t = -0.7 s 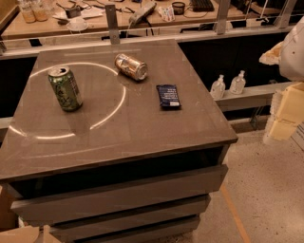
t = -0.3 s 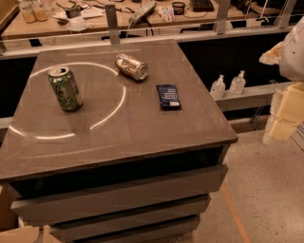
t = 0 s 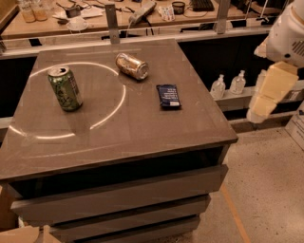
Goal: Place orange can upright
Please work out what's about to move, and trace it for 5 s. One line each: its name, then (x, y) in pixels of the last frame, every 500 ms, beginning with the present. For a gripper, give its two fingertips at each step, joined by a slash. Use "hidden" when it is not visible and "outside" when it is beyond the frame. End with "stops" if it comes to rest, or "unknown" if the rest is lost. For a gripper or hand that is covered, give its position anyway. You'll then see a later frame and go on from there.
orange can: (132, 66) (132, 66) (132, 67) (131, 67) (131, 67) (132, 67) (133, 66) (132, 66) (131, 67) (129, 68) (128, 61)
robot gripper: (251, 119)/(256, 53) (219, 85)/(234, 45) (198, 66)/(219, 38) (183, 53)/(207, 32) (162, 51)/(193, 33) (138, 52)/(178, 36) (114, 54)/(162, 40) (109, 65)/(153, 50) (113, 71)/(142, 56) (117, 73)/(133, 60) (117, 64)/(132, 52)

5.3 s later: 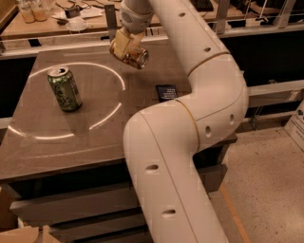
orange can: (129, 53) (135, 28) (134, 27) (129, 37) (128, 40) (116, 29) (105, 16) (116, 39) (119, 70) (118, 72) (120, 71)
robot gripper: (118, 56)/(132, 45) (124, 29)/(133, 20) (123, 27)/(132, 16) (119, 37)/(130, 22) (119, 40)/(130, 25) (107, 27)/(116, 19) (95, 10)/(104, 4) (109, 37)/(116, 31) (113, 70)/(120, 62) (112, 77)/(120, 67) (115, 78)/(123, 65)

